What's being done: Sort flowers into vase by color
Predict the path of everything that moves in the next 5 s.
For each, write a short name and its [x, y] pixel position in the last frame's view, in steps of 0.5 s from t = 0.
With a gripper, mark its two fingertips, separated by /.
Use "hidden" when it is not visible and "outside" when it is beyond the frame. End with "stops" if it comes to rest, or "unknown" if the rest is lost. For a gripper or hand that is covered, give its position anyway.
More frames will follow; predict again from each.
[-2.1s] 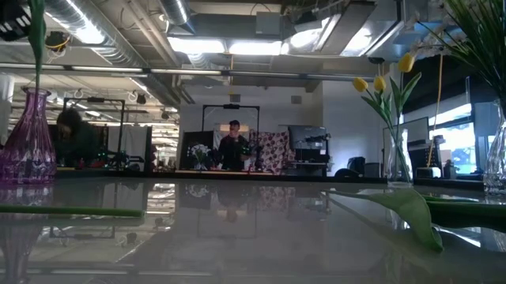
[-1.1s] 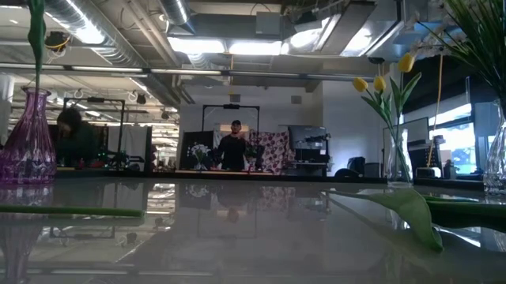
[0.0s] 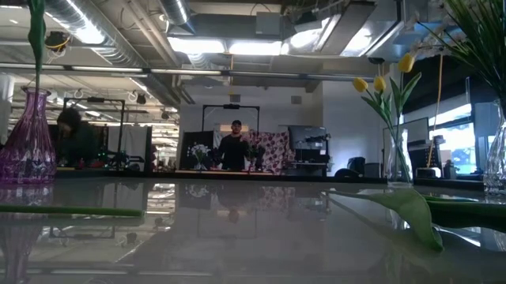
pink tulip: [71, 211] [71, 211] [83, 208] [104, 200] [104, 197] [102, 206] [139, 176] [172, 112] [161, 92] [151, 155] [148, 185]
robot's left gripper: outside outside outside outside outside outside outside outside [214, 50]/[214, 50] [201, 162]/[206, 162] [187, 183]/[202, 185]

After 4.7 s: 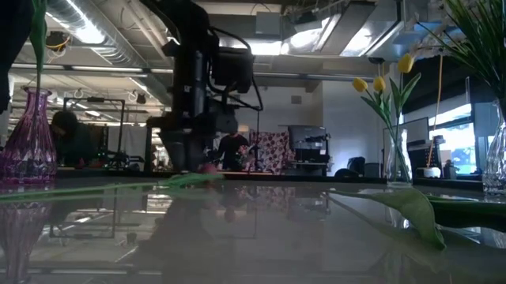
pink tulip: [146, 185] [150, 186] hidden hidden [50, 20] [50, 34] [62, 43] [50, 38] [51, 35] [54, 49] [57, 56]
robot's left gripper: [180, 171]/[192, 173] [194, 188]/[202, 190] [204, 117]/[204, 117] outside outside outside outside outside outside [69, 14]/[68, 11] [22, 0]/outside

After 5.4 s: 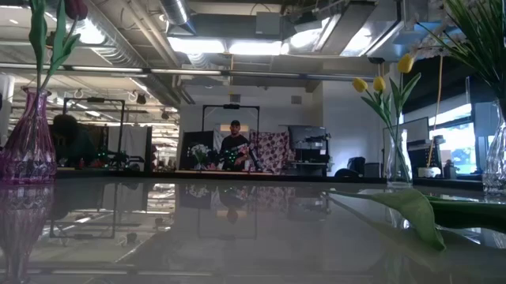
pink tulip: [435, 213] [435, 213] [435, 213] [435, 213] [435, 213] [322, 166] [280, 134] [236, 158] [238, 173] [239, 184] [239, 184]
robot's left gripper: outside outside outside outside outside outside outside outside [181, 49]/[190, 41] [181, 80]/[194, 73] [194, 107]/[210, 100]
robot's right gripper: outside outside [283, 14]/[241, 40] [336, 114]/[269, 115] [473, 147]/[361, 149] [375, 194]/[355, 191] [220, 84]/[221, 85] [227, 145]/[230, 146] [237, 150]/[246, 154] [243, 22]/[262, 41] outside

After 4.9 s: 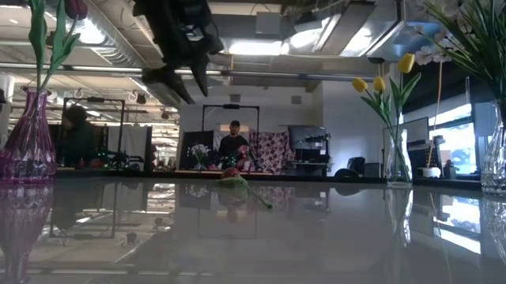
pink tulip: [239, 184] [239, 184] [239, 184] [233, 182] [226, 180] hidden hidden hidden [20, 19] [33, 22] [39, 41]
robot's left gripper: [190, 101]/[204, 93] [210, 137]/[228, 128] [222, 170]/[241, 163] [240, 185]/[255, 179] [248, 152]/[249, 152] outside outside outside outside outside outside

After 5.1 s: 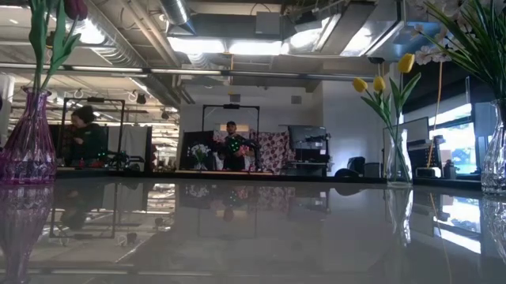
pink tulip: [39, 46] [42, 49] [44, 51] [44, 51] [44, 51] [44, 51] [44, 51] [44, 51] [45, 51] stops
robot's left gripper: outside [64, 9]/[62, 4] [30, 12]/outside [33, 4]/outside outside outside outside outside outside outside outside

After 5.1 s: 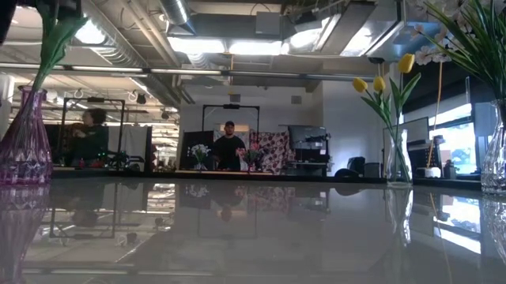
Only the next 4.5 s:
robot's right gripper: outside outside outside outside outside outside outside outside outside/[502, 11] outside/[504, 10]

